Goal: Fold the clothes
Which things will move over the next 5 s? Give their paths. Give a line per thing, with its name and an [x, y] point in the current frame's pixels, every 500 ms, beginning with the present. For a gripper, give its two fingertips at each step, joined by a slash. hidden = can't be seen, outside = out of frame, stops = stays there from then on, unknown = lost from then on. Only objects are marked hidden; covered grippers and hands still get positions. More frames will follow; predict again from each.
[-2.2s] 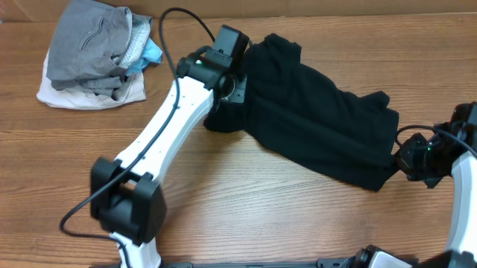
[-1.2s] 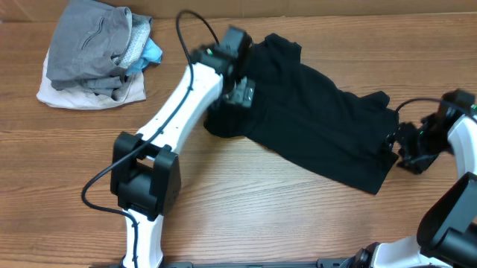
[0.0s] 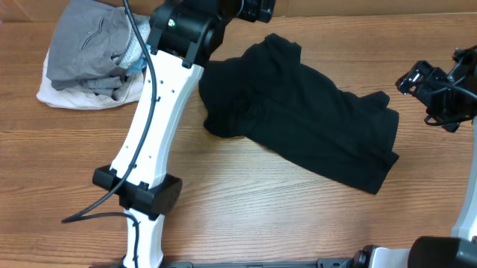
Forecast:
black shirt: [300, 115] [300, 115] [300, 115] [297, 116] [289, 118] [282, 121] stops
robot's left gripper: outside [220, 52]/[247, 60] [211, 88]/[211, 88] [205, 107]/[205, 107] [193, 118]/[193, 118] [183, 130]/[183, 130] [183, 93]/[197, 96] [228, 22]/[260, 34] [233, 44]/[261, 55] [240, 45]/[259, 52] [249, 48]/[250, 48]
robot's right gripper: [396, 84]/[428, 109] [386, 88]/[419, 110] [385, 90]/[418, 111] [384, 92]/[418, 113] [382, 98]/[417, 118] [382, 98]/[417, 118] [383, 95]/[418, 114] [368, 94]/[404, 111] [368, 95]/[405, 111] [370, 92]/[406, 107] [370, 91]/[406, 107]

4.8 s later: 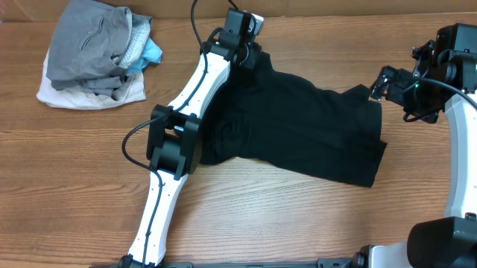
black shirt: [282, 121] [282, 120] [283, 118] [283, 118] [282, 119] [282, 119] [280, 121] [277, 125] [273, 128] stops
robot's left gripper: [248, 48]/[253, 50] [249, 41]/[249, 41] [259, 18]/[259, 18] [262, 28]/[262, 28] [248, 38]/[248, 38] [247, 38]/[247, 38] [241, 58]/[241, 58] [228, 77]/[228, 77] [223, 96]/[223, 96] [204, 107]/[236, 118] [207, 63]/[243, 75]
robot's right gripper: [370, 92]/[406, 107] [372, 81]/[408, 97] [363, 71]/[394, 84] [352, 88]/[376, 99] [356, 93]/[368, 97] [363, 97]/[364, 97] [368, 92]/[368, 93] [371, 94]/[371, 94] [369, 130]/[369, 130] [351, 133]/[381, 146] [354, 127]/[386, 142]

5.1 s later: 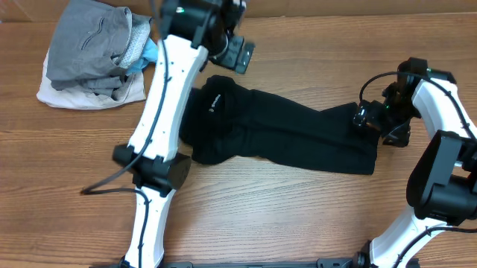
robot's left gripper: [206, 49]/[244, 61] [197, 38]/[238, 52] [193, 39]/[234, 53] [193, 39]/[234, 53] [191, 38]/[232, 52] [188, 38]/[230, 51] [188, 38]/[230, 51] [192, 48]/[231, 61] [189, 88]/[215, 96] [190, 110]/[213, 118] [195, 107]/[211, 111]
robot's right gripper: [353, 128]/[383, 143] [345, 138]/[373, 154] [347, 140]/[372, 153] [360, 148]/[360, 148] [386, 140]/[387, 141] [315, 134]/[316, 134] [274, 138]/[295, 141] [292, 125]/[314, 129] [298, 125]/[327, 129] stops

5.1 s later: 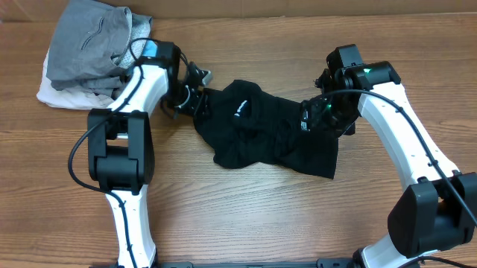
black shirt: [267, 129] [265, 129] [248, 123] [245, 122] [247, 121] [253, 122] [268, 130] stops
robot's left gripper: [202, 112]/[211, 114] [204, 110]/[204, 110] [198, 88]/[198, 89] [211, 91]/[211, 91] [211, 91]/[211, 91] [232, 85]/[232, 85] [288, 104]/[288, 104] [299, 106]/[299, 106] [311, 122]/[317, 125] [306, 101]/[339, 114] [249, 39]/[288, 45]
robot's right gripper: [300, 128]/[327, 131] [311, 128]/[311, 128] [314, 137]/[314, 137] [311, 142]/[311, 142] [309, 128]/[309, 128] [303, 140]/[303, 140] [301, 139]/[301, 139] [315, 127]/[315, 127] [363, 83]/[363, 83] [369, 84]/[369, 84] [330, 108]/[340, 113]

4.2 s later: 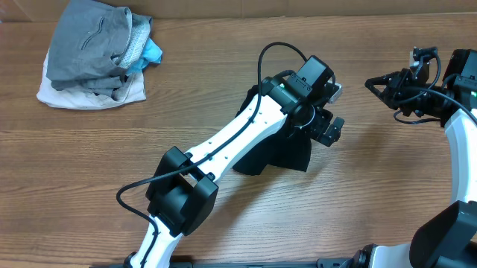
robot's left gripper: [307, 121]/[337, 135] [300, 73]/[335, 84] [197, 36]/[235, 37] [175, 35]/[213, 38] [175, 35]/[213, 38] [174, 36]/[212, 40] [173, 38]/[211, 41] [173, 39]/[211, 42] [186, 45]/[223, 50] [236, 68]/[270, 80] [285, 138]/[285, 138]
robot's right gripper: [366, 84]/[366, 84] [369, 86]/[369, 86] [302, 126]/[319, 125] [284, 141]/[303, 133] [305, 154]/[305, 154] [301, 160]/[316, 162] [301, 118]/[328, 124] [307, 105]/[329, 114] [318, 114]/[340, 126] [362, 82]/[386, 104] [376, 76]/[403, 96]

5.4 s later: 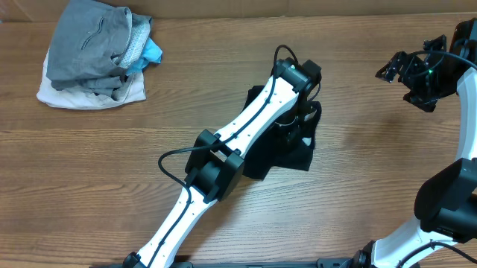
black shirt: [277, 132] [252, 114] [229, 106] [215, 100] [215, 100] [215, 99] [224, 100] hidden hidden [69, 11] [69, 21]
robot's left gripper: [280, 142]/[280, 142] [243, 128]/[243, 129] [229, 103]/[232, 105] [233, 91]/[262, 107] [229, 108]/[254, 122] [239, 111]/[240, 112] [236, 84]/[237, 85] [200, 50]/[201, 50] outside outside outside
robot's right gripper: [377, 76]/[404, 97] [377, 76]/[404, 97] [378, 77]/[405, 98] [378, 80]/[407, 99] [378, 80]/[407, 100] [378, 80]/[407, 100] [378, 80]/[407, 99] [378, 81]/[407, 100] [376, 86]/[405, 106] [375, 91]/[404, 111] [375, 91]/[404, 111]

